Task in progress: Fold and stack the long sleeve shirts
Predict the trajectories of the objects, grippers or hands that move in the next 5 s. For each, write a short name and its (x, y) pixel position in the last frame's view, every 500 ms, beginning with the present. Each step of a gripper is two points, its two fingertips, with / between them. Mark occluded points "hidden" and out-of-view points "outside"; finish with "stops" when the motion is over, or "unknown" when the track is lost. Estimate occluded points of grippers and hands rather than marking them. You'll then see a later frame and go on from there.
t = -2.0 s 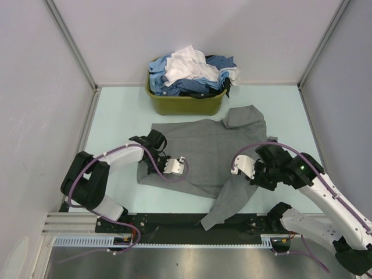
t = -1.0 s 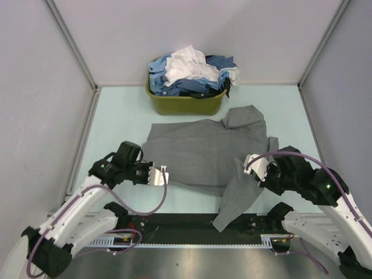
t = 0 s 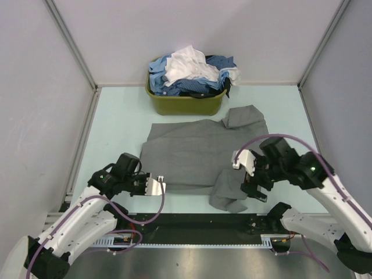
robot's left gripper: (150, 188)/(150, 188) (150, 190)/(150, 190) (151, 189)/(151, 189) (150, 185)/(150, 185) (148, 184)/(148, 184) (150, 169)/(150, 169) (152, 166)/(152, 166) (153, 150)/(158, 163) (157, 151)/(162, 166) (155, 153)/(160, 168) (154, 153)/(159, 168)
robot's right gripper: (248, 195)/(252, 173) (252, 181)/(259, 168) (252, 184)/(253, 182) (249, 181)/(249, 181) (258, 158)/(258, 158) (260, 138)/(260, 138) (253, 138)/(253, 138) (265, 150)/(272, 141) (251, 196)/(250, 183) (244, 188)/(244, 187) (243, 189)/(243, 189)

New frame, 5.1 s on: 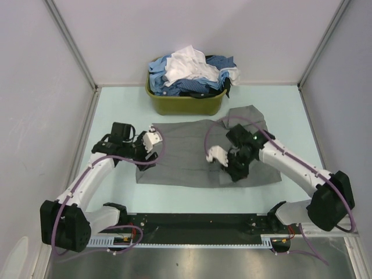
robot's left gripper: (149, 151)/(155, 164) (144, 144)/(156, 155) (159, 146)/(168, 148) (174, 148)/(178, 148) (176, 149)/(176, 149) (175, 155)/(175, 155) (166, 161)/(166, 161) (156, 158)/(163, 159) (203, 141)/(208, 151) (215, 146)/(220, 152) (212, 142)/(212, 142)
robot's right gripper: (234, 180)/(234, 180) (199, 157)/(199, 157) (187, 156)/(187, 156) (179, 155)/(180, 155) (199, 149)/(208, 141) (240, 160)/(244, 160) (247, 166)/(250, 166) (251, 156)/(257, 154) (262, 160)/(268, 159) (266, 166)/(269, 166) (269, 168)/(269, 168)

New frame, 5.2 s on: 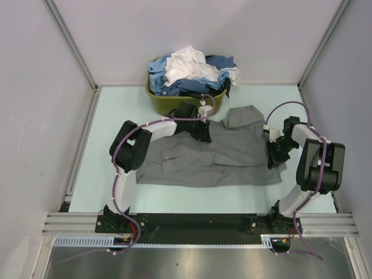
robot's left gripper: (209, 140)/(212, 141) (168, 136)/(177, 142) (158, 162)/(168, 163) (165, 165)/(169, 165) (164, 164)/(164, 164) (154, 165)/(161, 168) (146, 160)/(153, 166) (137, 127)/(148, 134) (144, 122)/(153, 122) (151, 121)/(157, 120) (153, 122)/(157, 122)
robot's right gripper: (269, 168)/(269, 168) (264, 160)/(269, 159) (236, 152)/(241, 149) (237, 151)/(238, 150) (238, 150)/(242, 149) (253, 152)/(258, 150) (270, 173)/(275, 171) (263, 123)/(274, 120) (253, 116)/(262, 117) (249, 111)/(255, 112) (249, 110)/(254, 111)

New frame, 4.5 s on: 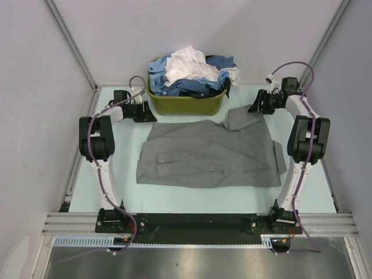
robot's left gripper: (151, 121)/(156, 120) (153, 122)/(156, 122) (155, 123)/(156, 123) (156, 124)/(156, 124) (156, 118)/(156, 118) (153, 123)/(153, 123) (151, 144)/(151, 144) (145, 139)/(151, 149) (143, 127)/(151, 141) (134, 118)/(147, 130) (147, 106)/(159, 127)
robot's right gripper: (249, 111)/(255, 113) (249, 110)/(254, 111) (250, 110)/(253, 110) (254, 104)/(254, 104) (256, 105)/(256, 105) (261, 109)/(261, 109) (264, 130)/(264, 130) (261, 134)/(268, 136) (247, 115)/(256, 114) (243, 120)/(243, 120) (249, 119)/(249, 119)

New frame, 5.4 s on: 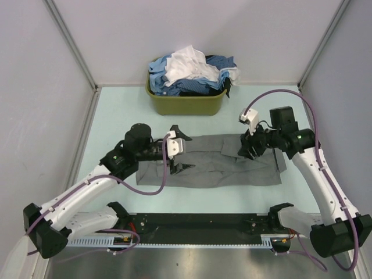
gray long sleeve shirt: (212, 160) (212, 160) (212, 160) (212, 160) (212, 160) (212, 160) (212, 162) (214, 165) (214, 168) (214, 168) (213, 163)
robot's left gripper: (192, 140)/(195, 164) (183, 150)/(187, 173) (184, 153)/(188, 176) (182, 154)/(186, 176) (185, 145)/(191, 166) (215, 144)/(218, 167) (227, 143)/(230, 160) (234, 181)/(234, 181) (227, 215)/(227, 215) (213, 219)/(213, 219) (213, 176)/(213, 176)
robot's right gripper: (238, 153)/(244, 145) (248, 158)/(249, 140) (244, 158)/(237, 143) (239, 152)/(238, 150) (235, 133)/(235, 133) (234, 146)/(234, 146) (235, 155)/(235, 155) (245, 153)/(258, 138) (259, 129)/(270, 126) (258, 133)/(264, 133) (255, 134)/(259, 134)

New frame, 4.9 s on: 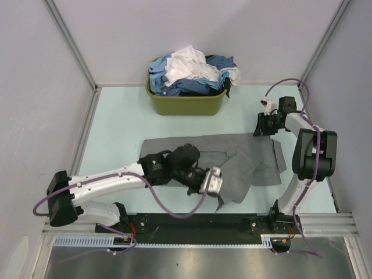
gray long sleeve shirt: (213, 164) (212, 160) (212, 160) (212, 160) (212, 160) (217, 155) (223, 149) (230, 144) (231, 143) (233, 141) (237, 141)
robot's left gripper: (215, 195)/(215, 195) (188, 160)/(188, 160) (170, 157)/(170, 157) (152, 154)/(160, 156) (148, 146)/(157, 157) (148, 147)/(156, 158) (148, 147)/(157, 158) (173, 157)/(175, 172) (189, 178)/(183, 194) (193, 186)/(192, 187) (224, 201)/(224, 201)
robot's right gripper: (255, 135)/(258, 135) (254, 129)/(259, 128) (251, 140)/(254, 138) (254, 143)/(258, 141) (280, 153)/(288, 154) (277, 159)/(277, 159) (283, 120)/(283, 120) (278, 110)/(287, 109) (268, 139)/(275, 142) (267, 130)/(267, 130) (273, 120)/(273, 120)

